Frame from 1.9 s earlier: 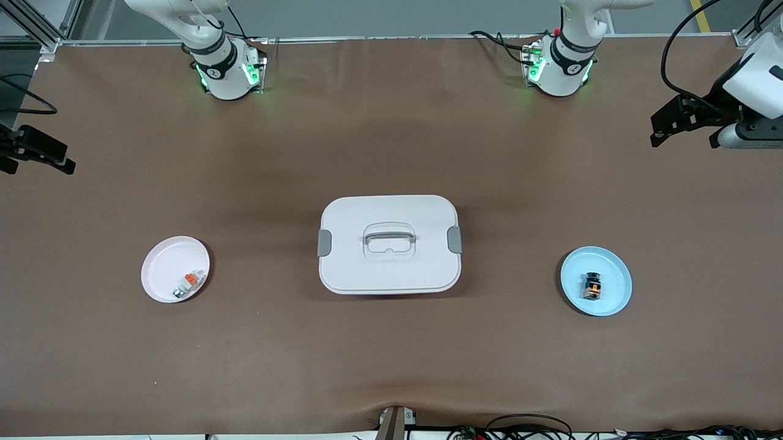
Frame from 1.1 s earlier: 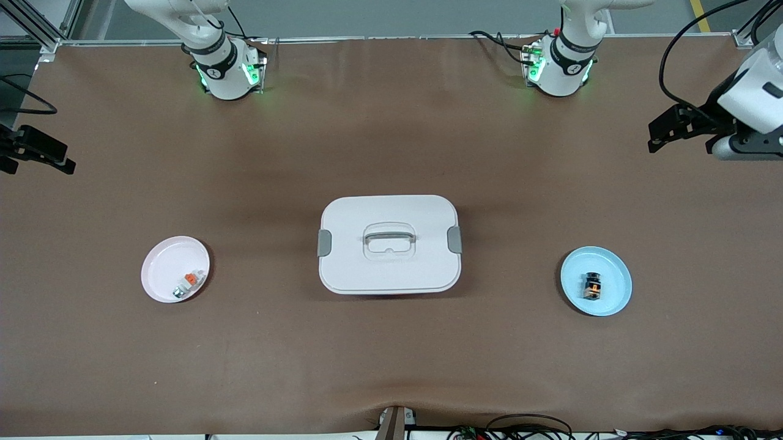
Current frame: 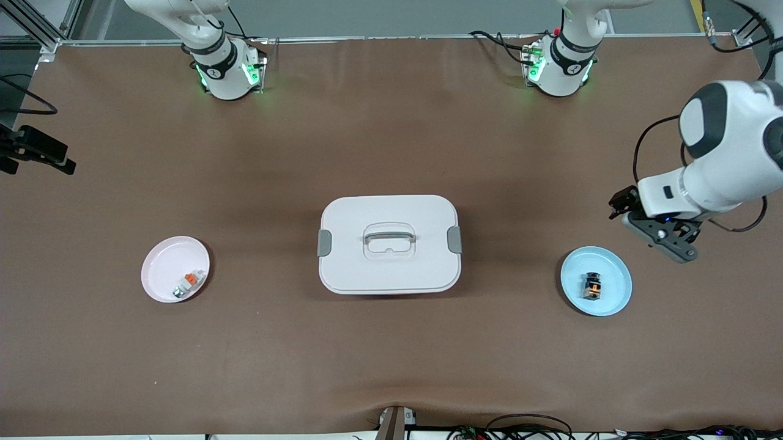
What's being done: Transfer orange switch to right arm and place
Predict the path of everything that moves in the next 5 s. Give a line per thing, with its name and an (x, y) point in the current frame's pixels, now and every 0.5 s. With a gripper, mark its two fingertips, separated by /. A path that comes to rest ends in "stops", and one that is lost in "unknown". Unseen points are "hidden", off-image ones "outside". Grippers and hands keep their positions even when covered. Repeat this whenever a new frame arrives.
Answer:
orange and black switch: (592, 286) (592, 286) (592, 286) (592, 286) (592, 286) (592, 286) (593, 290) (594, 294) (596, 289) (591, 284) (555, 273)
robot's left gripper: (613, 218)/(649, 243) (606, 246)/(627, 279) (602, 264)/(605, 298) (597, 264)/(594, 296) (599, 270)/(598, 302) (597, 271)/(596, 303) (595, 274)/(594, 300) (597, 282)/(594, 305) (595, 273)/(593, 300) (595, 266)/(605, 296) (542, 260)/(565, 284)

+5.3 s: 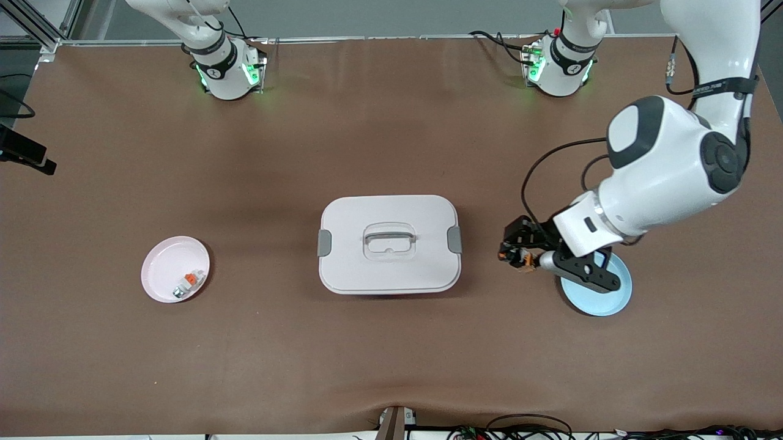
orange and black switch: (517, 257) (452, 222) (403, 193) (374, 182) (365, 184) (366, 182) (368, 180) (371, 182) (372, 182) stops
robot's left gripper: (503, 251)/(531, 263) (433, 219)/(461, 217) (384, 190)/(409, 177) (366, 191)/(385, 171) (353, 202)/(366, 176) (359, 203)/(369, 176) (361, 199)/(368, 170) (364, 201)/(370, 172) (364, 202)/(370, 172) (368, 207)/(373, 177) (368, 209)/(373, 179)
robot's right gripper: outside/(52, 170) (1, 168)/(52, 166) (40, 168)/(69, 156) (98, 188)/(116, 178) (158, 169)/(178, 161) (199, 164)/(217, 154) (270, 166)/(292, 158) (297, 166)/(319, 161) (325, 178)/(348, 176) (341, 180)/(365, 178) (360, 184)/(385, 181)

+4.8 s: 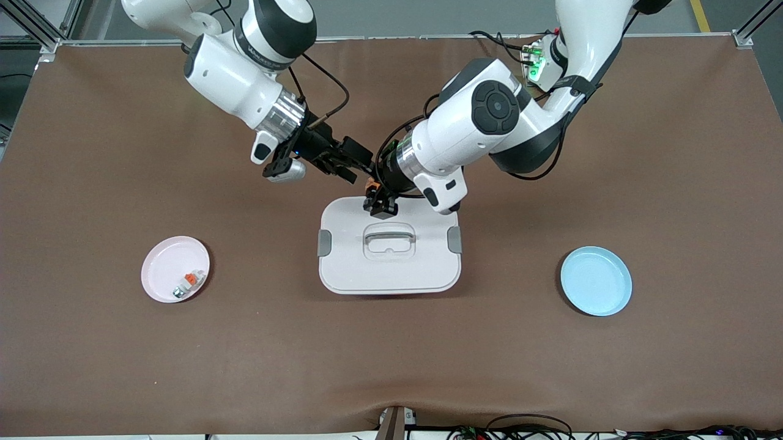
orange and black switch: (374, 187) (374, 188) (376, 188) (376, 188) (377, 187) (378, 183) (328, 197) (271, 213) (213, 230) (160, 241) (148, 248)
robot's left gripper: (368, 208)/(373, 178) (368, 210)/(372, 180) (369, 211)/(373, 182) (371, 213)/(376, 183) (373, 214)/(377, 183) (372, 215)/(379, 175) (401, 215)/(417, 179) (483, 239)/(511, 209) (567, 262)/(604, 237) (659, 232)/(709, 217) (674, 189)/(729, 182)
robot's right gripper: (357, 181)/(381, 177) (363, 189)/(389, 187) (369, 191)/(389, 189) (375, 193)/(387, 191) (378, 193)/(390, 192) (383, 193)/(395, 191) (354, 198)/(370, 192) (286, 215)/(300, 202) (197, 236)/(207, 220) (144, 251)/(152, 235) (133, 258)/(140, 243)

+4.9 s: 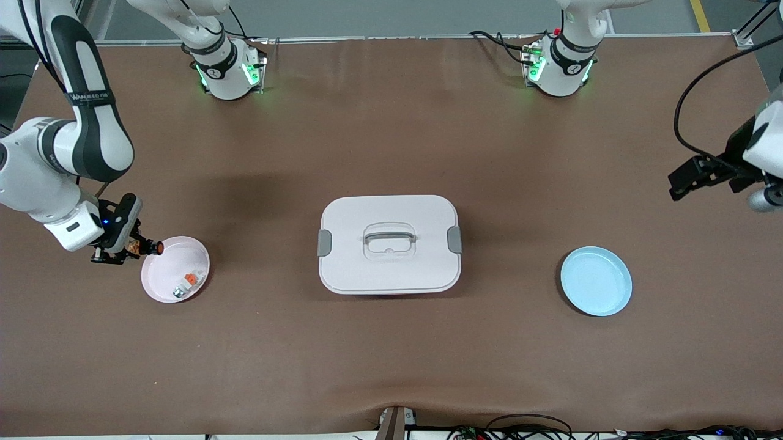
orange and black switch: (147, 247) (154, 251) (161, 255) (167, 258) (171, 260) stops
robot's left gripper: (675, 197)/(729, 189) (670, 172)/(727, 167) (659, 170)/(714, 167) (653, 168)/(705, 167) (657, 168)/(709, 166) (661, 168)/(714, 166) (656, 169)/(709, 167) stops
robot's right gripper: (135, 257)/(141, 242) (145, 258)/(152, 244) (151, 264)/(158, 251) (157, 266)/(164, 253) (161, 266)/(168, 254) (157, 274)/(170, 252) (152, 281)/(170, 252) (147, 278)/(169, 250) (142, 263)/(167, 239) (124, 240)/(154, 221) (96, 223)/(135, 212)

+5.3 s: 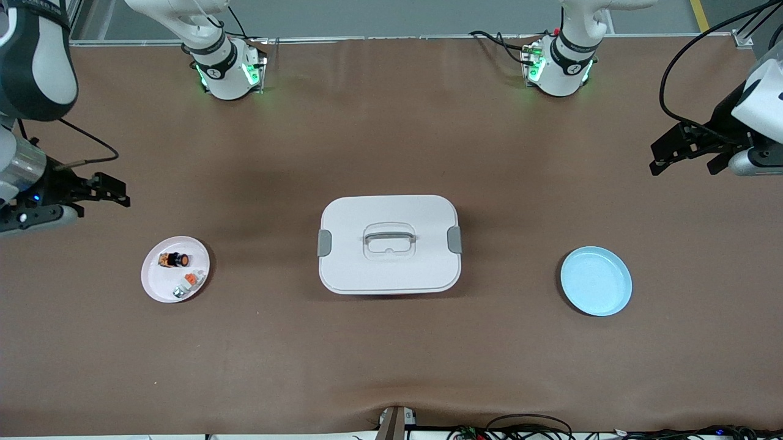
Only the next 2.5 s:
robot's left gripper: (654, 172)/(707, 170) (655, 165)/(707, 164) (658, 146)/(713, 147) (661, 126)/(717, 127) (670, 129)/(726, 129) (677, 129)/(734, 128)
robot's right gripper: (83, 212)/(126, 203) (31, 192)/(80, 186) (9, 181)/(60, 177) (9, 164)/(59, 168) (16, 149)/(65, 153) (8, 149)/(59, 153)

